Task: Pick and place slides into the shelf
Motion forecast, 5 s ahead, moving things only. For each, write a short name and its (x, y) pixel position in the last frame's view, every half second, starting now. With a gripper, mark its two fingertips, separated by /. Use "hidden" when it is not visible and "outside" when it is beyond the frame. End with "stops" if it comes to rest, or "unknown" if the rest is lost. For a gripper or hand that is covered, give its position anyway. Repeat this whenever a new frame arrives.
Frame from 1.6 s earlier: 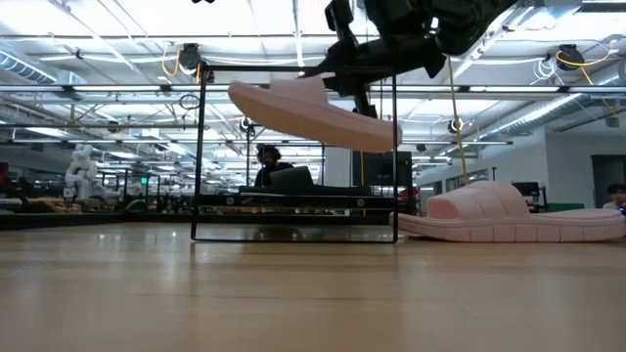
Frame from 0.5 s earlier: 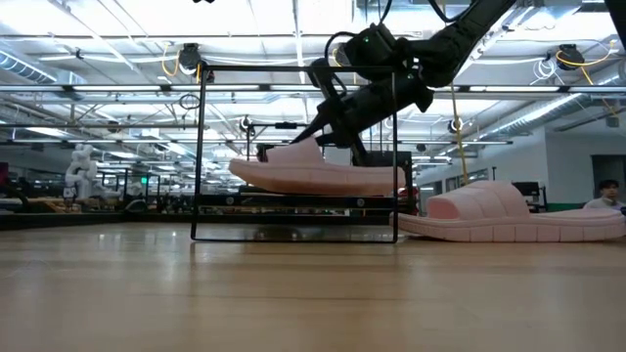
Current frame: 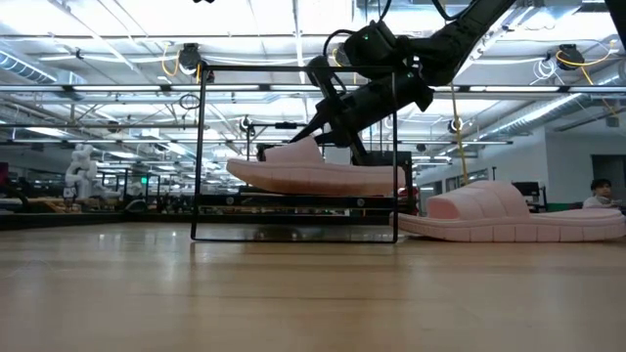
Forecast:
pink slide sandal: (314, 171) (312, 175) (309, 178) (307, 180) (303, 178) stops
robot's right gripper: (291, 148)/(291, 148) (282, 159)/(282, 159) (288, 163)/(288, 163) (285, 159)/(285, 159) (281, 155)/(281, 155) (282, 158)/(282, 158) (283, 159)/(284, 161) (280, 153)/(285, 163) (276, 143)/(283, 158) (279, 149)/(286, 165) (281, 152)/(288, 167)

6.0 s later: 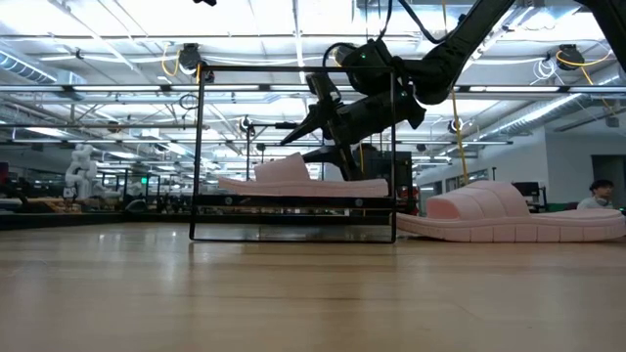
pink slide sandal: (507, 216) (507, 216) (507, 216) (507, 216) (507, 216) (507, 216) (507, 216) (506, 216) (500, 212) (493, 191) (506, 160)
robot's right gripper: (282, 147)/(289, 162) (284, 149)/(291, 164) (289, 151)/(295, 166) (303, 148)/(309, 163) (374, 140)/(383, 149) (472, 122)/(484, 131) (475, 172)/(490, 184) (468, 180)/(482, 193) (473, 187)/(475, 188) (459, 164)/(459, 164) (481, 132)/(481, 132)

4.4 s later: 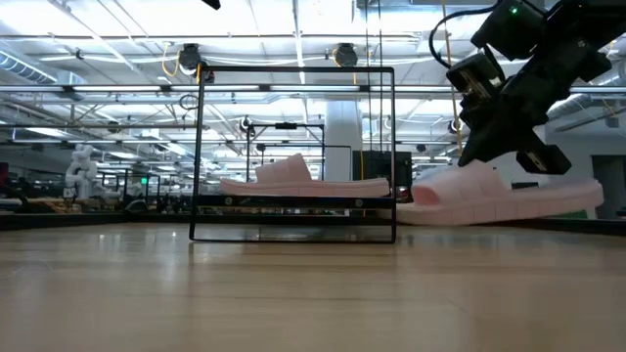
pink slide sandal: (487, 198) (515, 167) (467, 130) (404, 108) (354, 103) (326, 106) (320, 108) (315, 122) (301, 139) (303, 147) (305, 155)
robot's right gripper: (457, 169)/(457, 169) (483, 142)/(483, 142) (448, 99)/(448, 99) (399, 79)/(399, 79) (348, 68)/(348, 68) (323, 70)/(323, 70) (317, 71)/(317, 71) (311, 90)/(311, 90) (289, 105)/(289, 105) (294, 118)/(294, 118) (295, 123)/(295, 123)

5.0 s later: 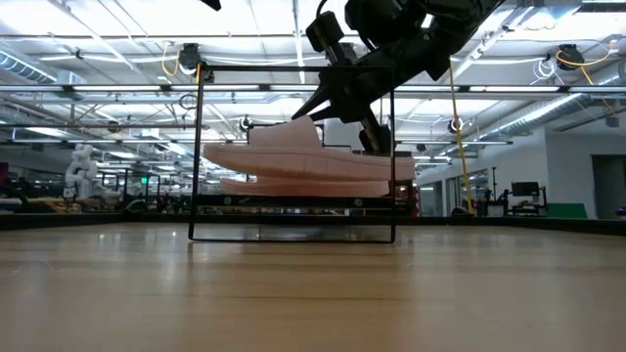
pink slide sandal: (305, 155) (305, 163) (305, 171) (305, 177) (305, 176) (304, 176) (302, 177) (291, 175) (289, 175) (308, 176) (304, 173)
robot's right gripper: (295, 123)/(295, 123) (295, 140)/(295, 140) (290, 142)/(290, 142) (293, 150)/(293, 150) (292, 149)/(292, 149) (290, 145)/(290, 145) (290, 145)/(290, 146) (278, 145)/(278, 146) (280, 148)/(280, 149) (296, 148)/(296, 149) (292, 143)/(292, 143)

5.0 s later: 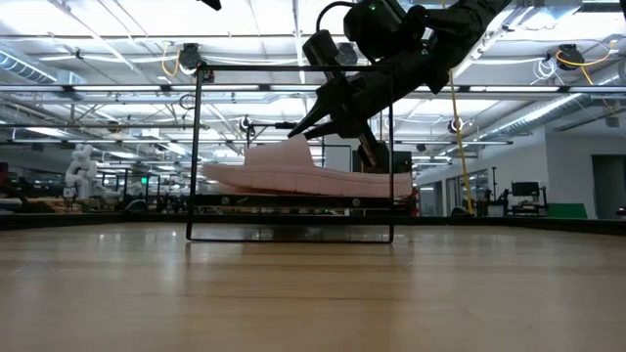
robot's left gripper: (213, 1)/(216, 6) (213, 1)/(216, 6) (213, 1)/(216, 6) (213, 1)/(216, 6) (213, 1)/(216, 6) (213, 1)/(216, 6) (213, 2)/(216, 6) outside/(211, 3) outside outside (155, 60)/(151, 51)
robot's right gripper: (292, 143)/(292, 143) (289, 146)/(289, 146) (288, 145)/(288, 145) (288, 145)/(290, 147) (285, 140)/(293, 152) (285, 138)/(294, 153) (296, 135)/(304, 149) (368, 99)/(374, 113) (445, 37)/(444, 51) (474, 33)/(467, 48) (484, 33)/(475, 46)

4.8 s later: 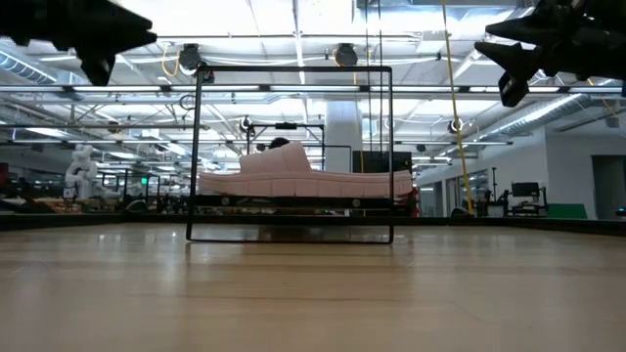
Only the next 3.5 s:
robot's left gripper: (154, 29)/(151, 19) (161, 84)/(157, 76) (165, 116)/(163, 111) stops
robot's right gripper: (482, 33)/(474, 47) (470, 73)/(464, 84) (462, 85)/(457, 95) (461, 93)/(458, 103) stops

